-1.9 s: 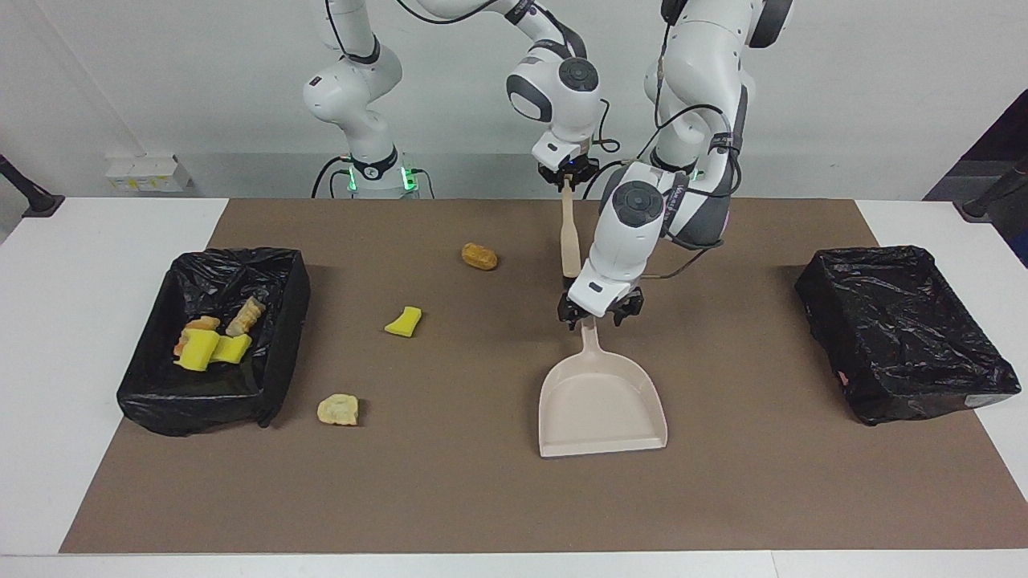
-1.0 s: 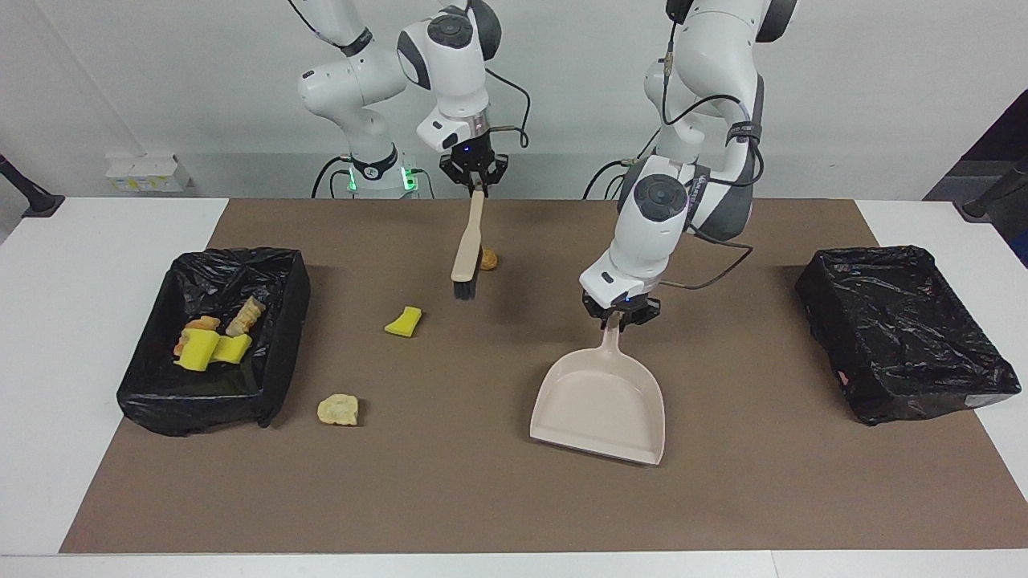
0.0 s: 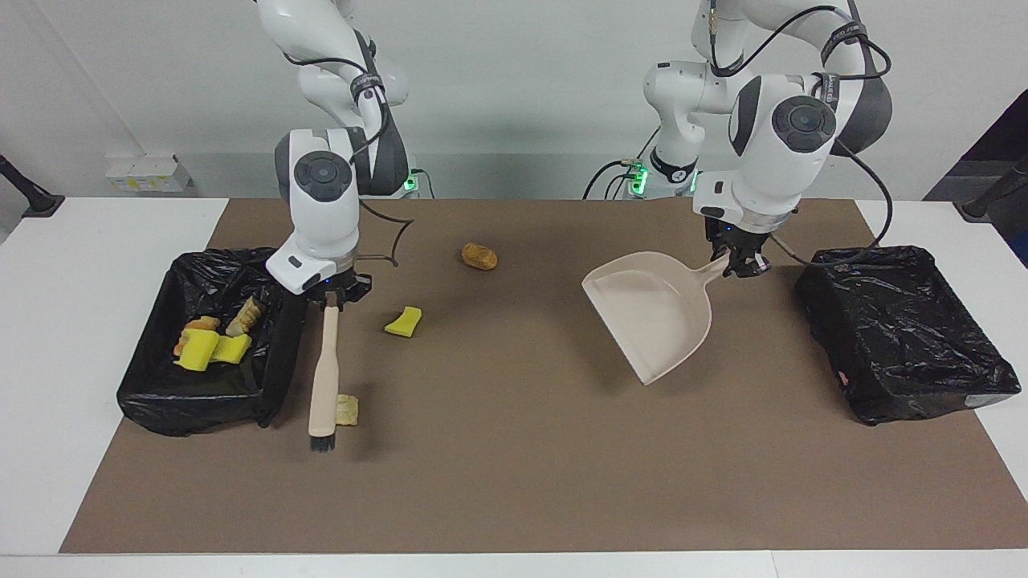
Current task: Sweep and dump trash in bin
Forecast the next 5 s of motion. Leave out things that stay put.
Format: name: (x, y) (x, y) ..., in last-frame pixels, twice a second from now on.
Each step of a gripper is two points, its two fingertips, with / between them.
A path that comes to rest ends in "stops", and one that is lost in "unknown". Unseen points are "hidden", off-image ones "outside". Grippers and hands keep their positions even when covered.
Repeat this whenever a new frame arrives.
beige hand brush: (324, 379) (307, 393) (335, 395) (428, 370) (430, 341) (392, 308) (384, 301) (417, 316) (465, 324) (458, 296) (455, 270)
beige dustpan: (652, 310) (649, 305) (639, 307) (636, 314) stops
pale crumpled food piece: (339, 409) (339, 409) (361, 408) (451, 395) (473, 390) stops
yellow sponge piece: (405, 321) (405, 321) (405, 321) (405, 321) (405, 321) (405, 321) (407, 324) (430, 333) (481, 348) (466, 353) (459, 353)
robot's left gripper: (718, 261)/(728, 273) (710, 262)/(719, 273) (697, 263)/(706, 274) (693, 271)/(702, 281) (693, 273)/(702, 283) stops
robot's right gripper: (324, 309)/(338, 309) (292, 324)/(306, 323) (314, 328)/(328, 326) (420, 303)/(433, 303) (431, 277)/(444, 277) (395, 240)/(408, 242) (392, 231)/(404, 234) (428, 265)/(439, 268) (487, 270)/(499, 272) (481, 234)/(492, 239) (494, 214)/(504, 220)

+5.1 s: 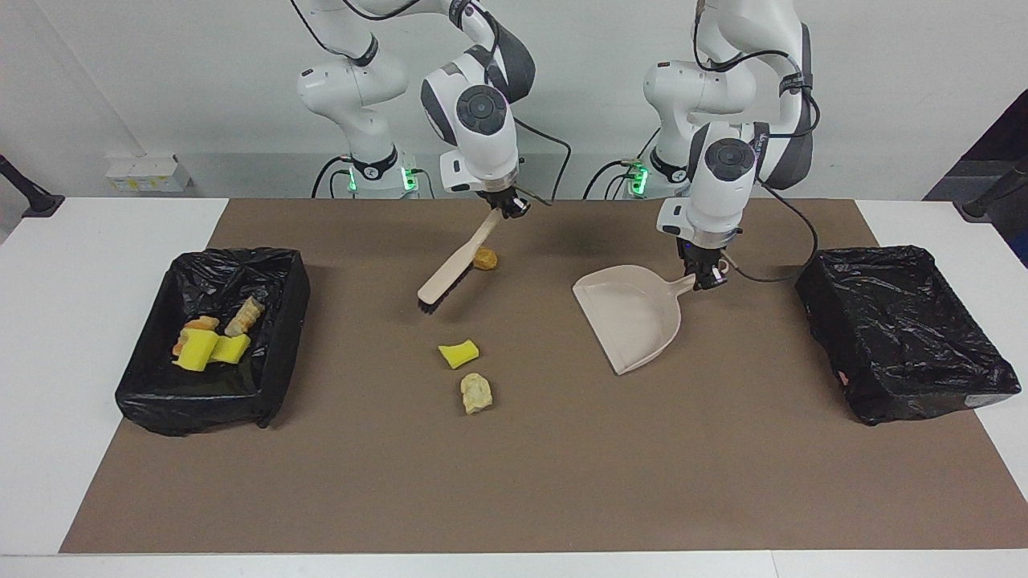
beige hand brush: (456, 265) (474, 211) (483, 235) (491, 260) (489, 301) (490, 333) (456, 371) (422, 389) (456, 388) (537, 354) (587, 302)
pale crumpled food piece: (475, 393) (474, 393) (474, 393) (474, 393) (477, 402) (481, 412) (482, 414) (482, 414) (488, 413) (568, 393) (606, 371)
yellow sponge piece: (459, 353) (459, 353) (459, 353) (459, 353) (461, 369) (462, 388) (464, 392) (464, 392) (479, 388) (558, 357) (614, 317)
brown nugget-shaped food piece: (479, 255) (479, 255) (487, 268) (496, 281) (511, 296) (522, 305) stops
robot's right gripper: (497, 209)/(507, 215) (522, 166)/(529, 174) (541, 183)/(548, 191) (536, 223)/(544, 229) (529, 269)/(538, 275) (530, 280)/(541, 285) (471, 302)/(484, 303) (409, 322)/(422, 321) (439, 324)/(452, 322) (512, 294)/(524, 290) (555, 249)/(566, 245)

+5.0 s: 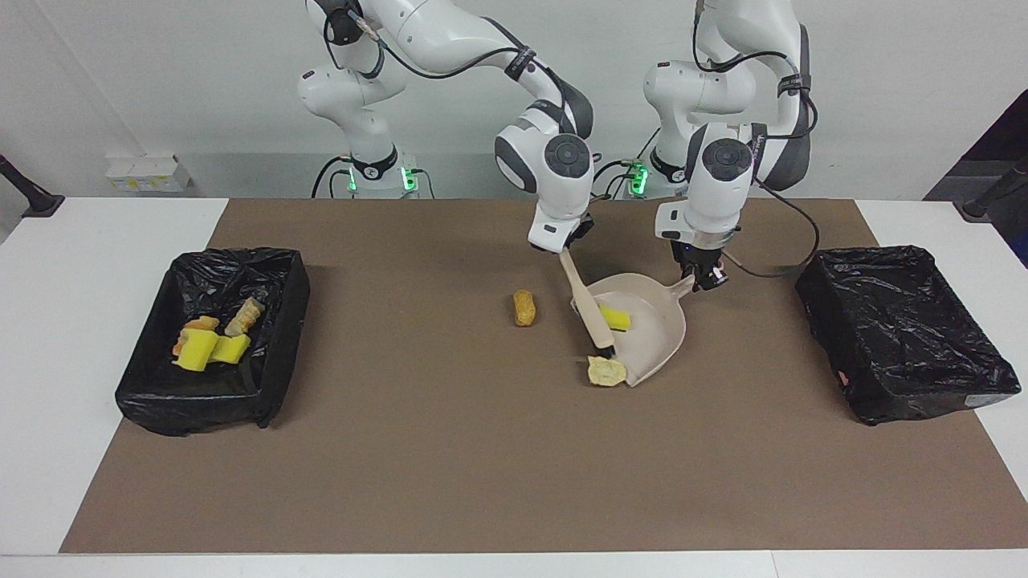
beige hand brush: (586, 303) (597, 278) (568, 326) (580, 340) (601, 310) (569, 302) (504, 311) (487, 293) (527, 294) (569, 271) (576, 273)
beige dustpan: (633, 323) (634, 324) (637, 328) (638, 329) (638, 329) (634, 325) (622, 310) stops
pale crumpled food piece: (606, 371) (604, 365) (604, 364) (612, 363) (649, 331) (649, 320) (636, 309) stops
yellow sponge piece: (614, 318) (621, 300) (619, 304) (618, 305) (623, 305) (633, 302) (625, 290) stops
brown nugget-shaped food piece: (524, 307) (524, 307) (524, 307) (524, 307) (524, 307) (524, 307) (524, 307) (525, 307) (546, 305) (596, 302) (594, 311)
robot's right gripper: (553, 252)/(564, 248) (568, 219)/(579, 215) (534, 270)/(545, 267) (539, 298)/(551, 294) (567, 248)/(577, 243) (534, 247)/(545, 244) (478, 237)/(491, 237) (484, 230)/(496, 231) (522, 240)/(533, 240) (559, 219)/(570, 218) (566, 219)/(577, 217)

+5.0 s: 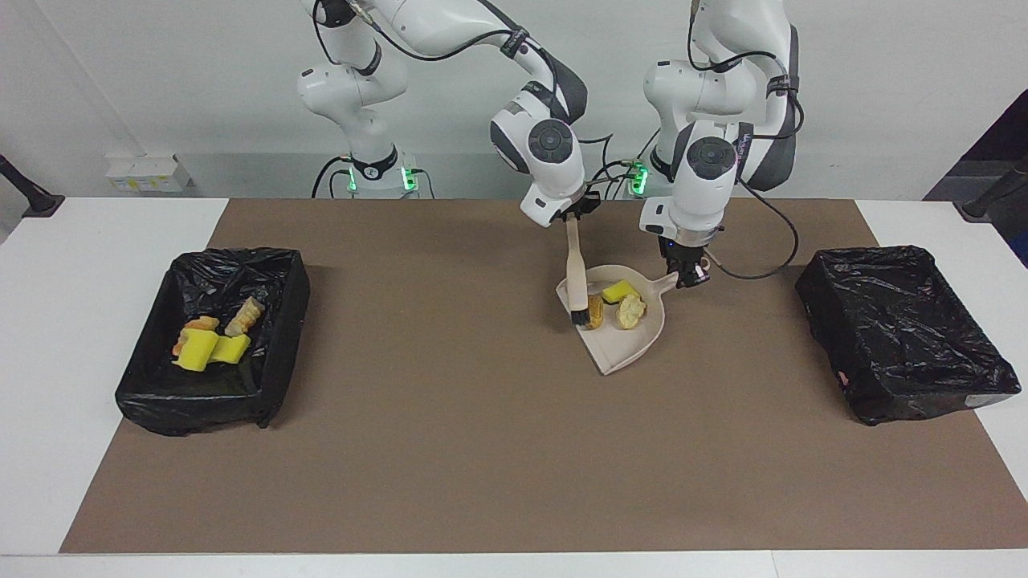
beige hand brush: (577, 273) (554, 268) (527, 257) (553, 235) (548, 237) stops
beige dustpan: (615, 313) (620, 319) (652, 324) (724, 327) (828, 323) (915, 302) (957, 282) (970, 277) (974, 283) (981, 283) (987, 271)
pale crumpled food piece: (631, 311) (633, 316) (664, 319) (735, 321) (831, 314) (915, 292) (963, 273) (975, 271) (933, 292) (888, 308) (880, 310)
yellow sponge piece: (618, 292) (618, 297) (648, 300) (711, 302) (805, 295) (887, 275) (936, 254) (959, 249) (950, 261) stops
brown nugget-shaped food piece: (594, 311) (594, 318) (626, 324) (698, 331) (801, 325) (886, 303) (927, 281) (936, 275) (901, 287) (866, 293) (863, 292)
robot's left gripper: (672, 276)/(680, 287) (673, 279)/(682, 289) (701, 278)/(712, 288) (766, 268)/(781, 276) (857, 257)/(874, 266) (941, 233)/(960, 241) (1010, 214)/outside outside outside outside outside
robot's right gripper: (566, 220)/(577, 218) (545, 211)/(557, 210) (521, 200)/(533, 200) (539, 184)/(550, 183) (536, 188)/(546, 187) (535, 192)/(545, 192) (534, 194)/(545, 194) (535, 197)/(550, 197) (528, 212)/(556, 213) (491, 217)/(532, 224) (413, 212)/(458, 217)

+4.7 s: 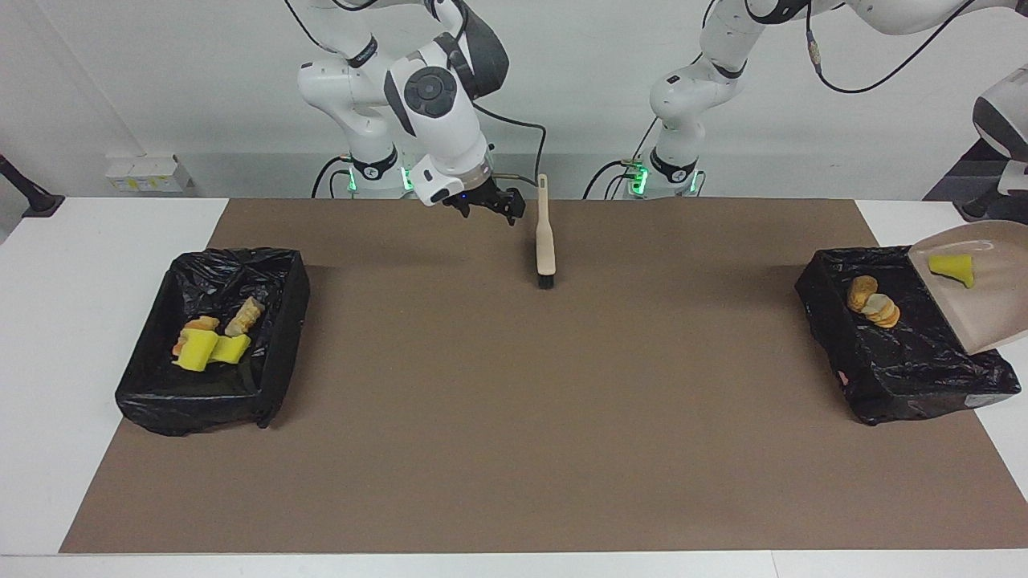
beige dustpan: (985, 281) (989, 266) (986, 260) (952, 283) (864, 329) (709, 353) (623, 380) (570, 391) (550, 379) stops
yellow sponge piece: (953, 268) (947, 263) (937, 275) (927, 297) stops
robot's left gripper: outside outside outside outside (920, 255)/(940, 264) (744, 275)/(761, 283) (603, 319)/(619, 322) (561, 318)/(577, 319) (547, 308)/(561, 310) (545, 310)/(559, 312) (539, 312)/(571, 312)
robot's right gripper: (469, 215)/(511, 222) (365, 207)/(412, 211) (314, 209)/(365, 217) (298, 207)/(349, 217) (265, 207)/(320, 217) (252, 208)/(308, 218) (246, 207)/(301, 218) (234, 208)/(290, 218) stops

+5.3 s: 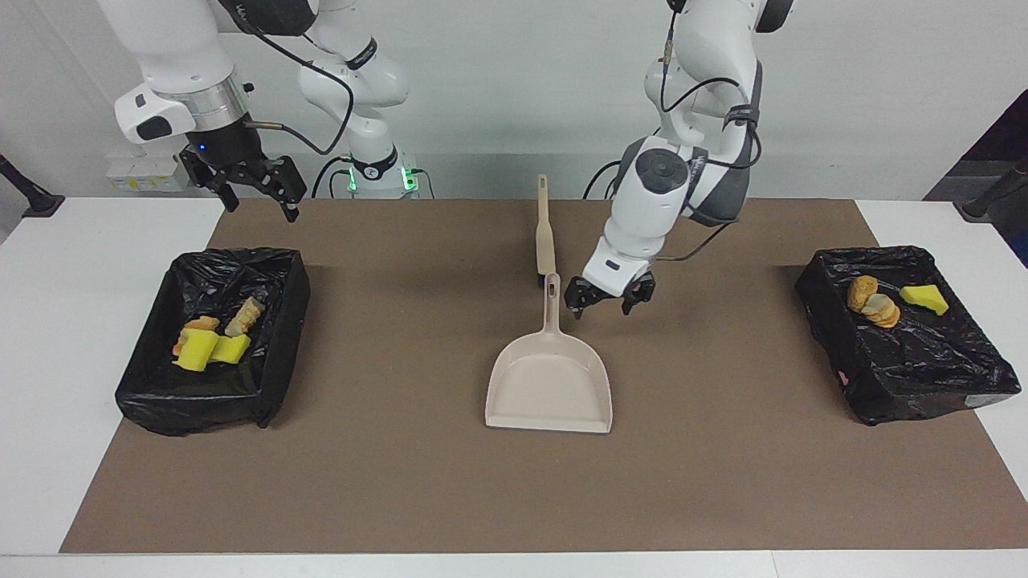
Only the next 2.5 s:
robot's left gripper: (576, 316)/(620, 312) (680, 281)/(729, 280) (736, 240)/(790, 239) (771, 209)/(826, 209) (769, 205)/(823, 205) (771, 197)/(826, 197)

